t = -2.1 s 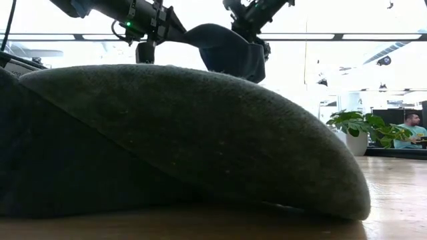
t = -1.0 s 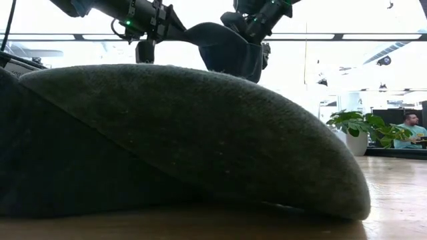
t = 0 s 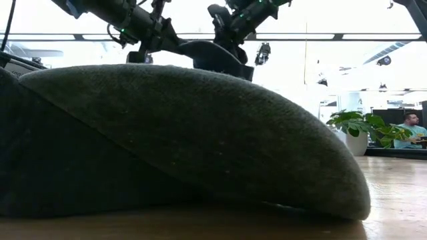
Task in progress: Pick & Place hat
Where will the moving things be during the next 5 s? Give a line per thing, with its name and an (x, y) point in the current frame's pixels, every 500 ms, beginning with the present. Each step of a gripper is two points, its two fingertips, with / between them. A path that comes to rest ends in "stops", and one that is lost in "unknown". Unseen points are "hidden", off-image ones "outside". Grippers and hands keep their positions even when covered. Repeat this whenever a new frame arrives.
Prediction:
navy baseball cap: (218, 69) (197, 69) (185, 56) (188, 50) (189, 50) (182, 58) (189, 65) hidden hidden hidden hidden
green baseball cap: (163, 143) (163, 143) (163, 143) (163, 143) (163, 143) (163, 143) (166, 143) (177, 141) (197, 135) stops
robot's left gripper: (185, 45)/(185, 44) (168, 46)/(168, 46) (154, 33)/(154, 33) (161, 23)/(161, 23) (167, 26)/(167, 24) (165, 27)/(170, 15) (147, 3)/outside (148, 11)/(153, 1) (148, 12)/(153, 2) (146, 15)/(151, 4) (140, 39)/(147, 30)
robot's right gripper: (207, 59)/(207, 59) (212, 42)/(213, 43) (190, 26)/(198, 38) (182, 23)/(189, 35) (189, 35)/(189, 36) (197, 47)/(197, 48) (217, 54)/(217, 55) (210, 70)/(210, 70) (207, 73)/(212, 78) (220, 66)/(229, 75) (218, 78)/(224, 85)

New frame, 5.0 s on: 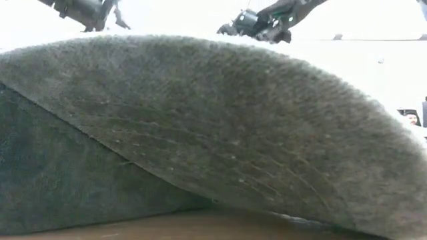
green baseball cap: (197, 135) (197, 135) (197, 135) (197, 135) (197, 135) (197, 135) (197, 135) (201, 134) (208, 128) (231, 89) (278, 37)
robot's left gripper: (140, 39)/(147, 30) (128, 61)/(136, 54) (126, 69)/(134, 59) (148, 93)/(157, 83) (155, 92)/(163, 83) (126, 66)/(123, 50) (41, 73)/(24, 44) (15, 108)/outside (96, 140)/(93, 102) (165, 7)/outside outside
robot's right gripper: (218, 78)/(224, 85) (215, 73)/(219, 79) (250, 55)/(255, 65) (249, 66)/(254, 74) (266, 60)/(271, 68) (317, 61)/(317, 71) (334, 97)/(335, 113) (323, 124)/(321, 148) (319, 135)/(313, 164) (386, 144)/(384, 146) outside/(426, 39)

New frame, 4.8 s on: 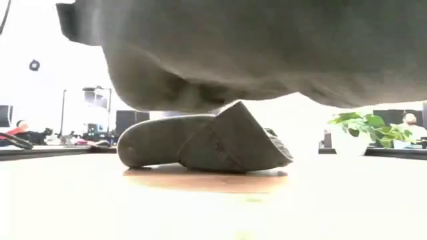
green baseball cap: (257, 43) (310, 28) (303, 22) (296, 17) (284, 20) (281, 40) (277, 79) (274, 88) (277, 93) (279, 96) (276, 99)
robot's left gripper: outside outside (283, 16)/outside (257, 32)/(271, 9) outside outside outside outside outside outside outside
robot's right gripper: (407, 69)/(406, 70) (422, 45)/(422, 46) (366, 16)/(365, 17) (351, 12)/(350, 13) (342, 23)/(342, 24) (321, 25)/(321, 26) (308, 68)/(309, 68) (306, 83)/(306, 83) (310, 85)/(314, 87) (307, 80)/(316, 86) (308, 64)/(320, 75)

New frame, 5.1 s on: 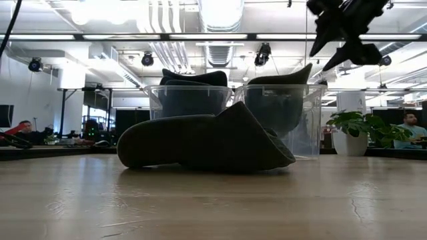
green baseball cap: (275, 99) (276, 105) (276, 105) (276, 105) (276, 105) (277, 106) stops
green baseball cap: (207, 141) (207, 141) (209, 141) (212, 141) (213, 142) (213, 143) (213, 144) (213, 145) (216, 141) (220, 138) (263, 139)
robot's left gripper: outside (167, 9)/outside (167, 44)/(158, 37) (172, 85)/(161, 82) (196, 91)/(193, 93) (196, 100)/(194, 106) (192, 98)/(189, 103) (183, 110)/(181, 117) (181, 125)/(180, 134) (198, 128)/(200, 127) (286, 37)/(295, 26)
robot's right gripper: (311, 59)/(323, 71) (332, 50)/(340, 65) (367, 24)/(369, 43) (416, 36)/(417, 57) (424, 15)/(422, 43) outside outside outside outside outside outside

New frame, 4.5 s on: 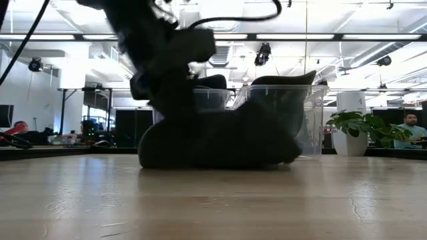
green baseball cap: (220, 138) (263, 139) (307, 140) (350, 141) (345, 142) (338, 144) (327, 148) (324, 150) (324, 150) (319, 137) (309, 103)
robot's left gripper: (198, 128)/(200, 127) (286, 37)/(295, 26) (269, 62)/(274, 58) (244, 117)/(245, 118) (250, 129)/(251, 127) (295, 122)/(298, 114) (315, 72)/(322, 62) (258, 94)/(261, 91) (251, 107)/(252, 107) (259, 115)/(261, 114) (264, 72)/(267, 67)
robot's right gripper: outside outside outside outside (355, 98)/(388, 125) (355, 121)/(384, 139) (346, 125)/(368, 139) (361, 105)/(378, 119) (368, 122)/(388, 138) (368, 137)/(389, 151) (371, 118)/(372, 118)

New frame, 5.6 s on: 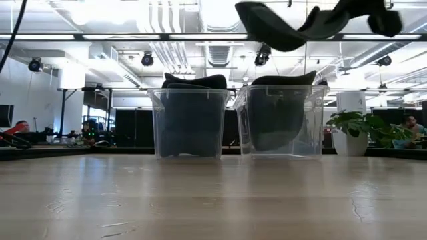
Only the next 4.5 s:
green baseball cap: (290, 27) (272, 76) (273, 92) (275, 104) (277, 111) stops
robot's left gripper: outside outside (226, 28)/(230, 22) (246, 71)/(250, 67) (265, 86)/(269, 84) (258, 61)/(262, 56) (270, 23)/(277, 13) outside outside outside
robot's right gripper: (327, 24)/(328, 25) (303, 65)/(303, 65) (295, 87)/(296, 87) (297, 92)/(298, 92) (295, 87)/(304, 93) (312, 55)/(318, 66) outside/(350, 15) outside/(379, 19) outside/(356, 12) (351, 0)/(338, 17)

